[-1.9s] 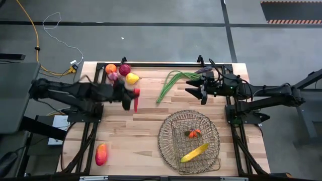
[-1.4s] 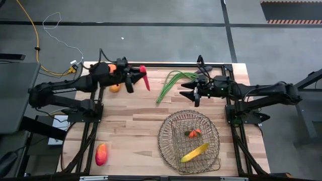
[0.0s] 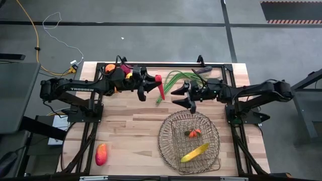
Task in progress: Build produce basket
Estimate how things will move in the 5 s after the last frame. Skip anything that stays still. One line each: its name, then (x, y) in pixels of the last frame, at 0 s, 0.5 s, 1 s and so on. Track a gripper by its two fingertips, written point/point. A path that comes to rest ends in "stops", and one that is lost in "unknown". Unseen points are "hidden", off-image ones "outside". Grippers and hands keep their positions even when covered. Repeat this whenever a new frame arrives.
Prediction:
red chili pepper: (160, 86) (161, 88) (162, 90) (162, 92) (173, 95) (189, 105) (194, 122) (192, 137) (188, 143) (185, 145) (183, 146)
robot's left gripper: (162, 80)/(162, 82) (165, 87)/(165, 90) (165, 86)/(165, 89) (165, 86)/(165, 89) (158, 82)/(158, 91) (138, 76)/(138, 84) (136, 76)/(136, 85) stops
robot's right gripper: (172, 101)/(171, 94) (161, 96)/(162, 88) (159, 96)/(160, 89) (158, 93)/(159, 91) (169, 92)/(169, 90) (187, 110)/(187, 108) (192, 121)/(192, 119) (187, 140)/(187, 139) (184, 142)/(185, 142) (182, 145)/(183, 144) (180, 143)/(182, 142)

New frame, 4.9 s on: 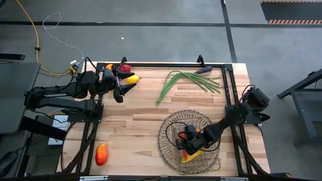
robot's left gripper: (135, 74)/(136, 83) (135, 74)/(136, 83) (135, 74)/(136, 83) (135, 74)/(136, 83) (134, 73)/(136, 82) (134, 73)/(136, 81) (135, 75)/(136, 84) (141, 78)/(145, 85) (116, 81)/(123, 85) (112, 83)/(119, 88) (112, 83)/(120, 88)
robot's right gripper: (180, 144)/(183, 144) (177, 143)/(183, 141) (180, 140)/(186, 137) (181, 118)/(185, 113) (186, 112)/(188, 105) (184, 99)/(185, 93) (179, 88)/(181, 82) (180, 85)/(183, 79) (180, 86)/(184, 82) stops

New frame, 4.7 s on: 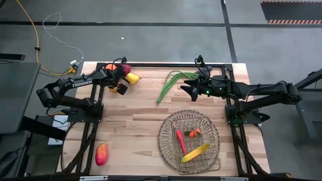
yellow-orange oval fruit: (115, 87) (115, 88) (115, 88) (115, 88) (124, 88) (132, 88) (138, 91) (153, 101) (167, 115) (182, 128) (196, 142)
robot's left gripper: (112, 83)/(120, 87) (114, 84)/(122, 89) (112, 86)/(120, 92) (115, 88)/(120, 91) (132, 80)/(136, 83) (136, 86)/(137, 90) (140, 88)/(140, 93) (158, 100)/(157, 108) (187, 125)/(187, 133) (199, 141)/(201, 149) (198, 139)/(199, 147)
robot's right gripper: (180, 86)/(184, 82) (181, 87)/(184, 83) (181, 87)/(184, 83) (181, 87)/(184, 83) (181, 89)/(184, 84) (180, 90)/(183, 84) (181, 89)/(183, 85) (187, 111)/(187, 108) (198, 90)/(199, 83) (196, 90)/(197, 83) (191, 93)/(193, 86)

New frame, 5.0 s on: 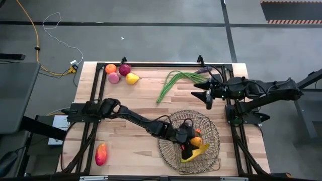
yellow-orange oval fruit: (196, 142) (194, 142) (191, 142) (188, 143) stops
robot's left gripper: (198, 139)/(199, 147) (198, 137)/(199, 148) (190, 118)/(191, 130) (153, 94)/(157, 107) (133, 97)/(136, 107) (130, 91)/(133, 100) (143, 83)/(149, 90) (154, 91)/(161, 96) (156, 95)/(163, 100) (157, 97)/(161, 100) (160, 101)/(160, 101)

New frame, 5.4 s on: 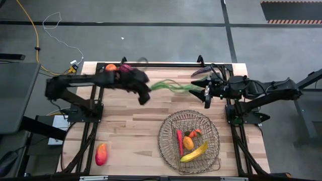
bunch of long green beans: (180, 87) (175, 86) (170, 85) (166, 85) (167, 86) (167, 86) (164, 86) (159, 82) (158, 80) (157, 78) (158, 74)
robot's left gripper: (150, 89)/(151, 90) (142, 74)/(142, 75) (146, 77)/(146, 78) (146, 77)/(146, 78) (147, 79)/(147, 80) (148, 82)/(148, 83) (149, 81)/(149, 82) (144, 74)/(144, 74) (141, 68)/(141, 69) (140, 67)/(140, 68) (138, 61)/(138, 62)
robot's right gripper: (189, 90)/(191, 83) (176, 86)/(180, 78) (168, 84)/(171, 76) (167, 90)/(171, 80) (166, 86)/(173, 75) (158, 82)/(167, 72) (153, 83)/(161, 74) (150, 87)/(157, 78) (151, 90)/(155, 83) (155, 87)/(156, 85) (158, 86)/(158, 86)

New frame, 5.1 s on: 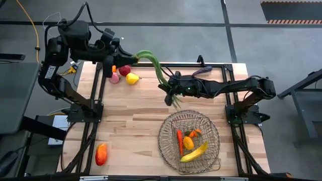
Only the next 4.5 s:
bunch of long green beans: (158, 73) (157, 71) (156, 70) (155, 69) (173, 74) (192, 93) (203, 114) (202, 133) (208, 143) (211, 141)
robot's left gripper: (138, 59)/(138, 60) (137, 57)/(137, 58) (137, 57)/(137, 58) (137, 57)/(137, 58) (144, 70)/(143, 71) (176, 108)/(175, 109) (180, 147)/(180, 148) (178, 179)/(178, 180) (182, 180)/outside (189, 164)/(190, 165)
robot's right gripper: (159, 87)/(159, 87) (158, 90)/(160, 86) (158, 91)/(160, 86) (158, 89)/(158, 88) (174, 89)/(174, 89) (197, 106)/(197, 106) (213, 109)/(212, 109) (207, 113)/(207, 112) (212, 119)/(212, 119) (212, 126)/(212, 126)

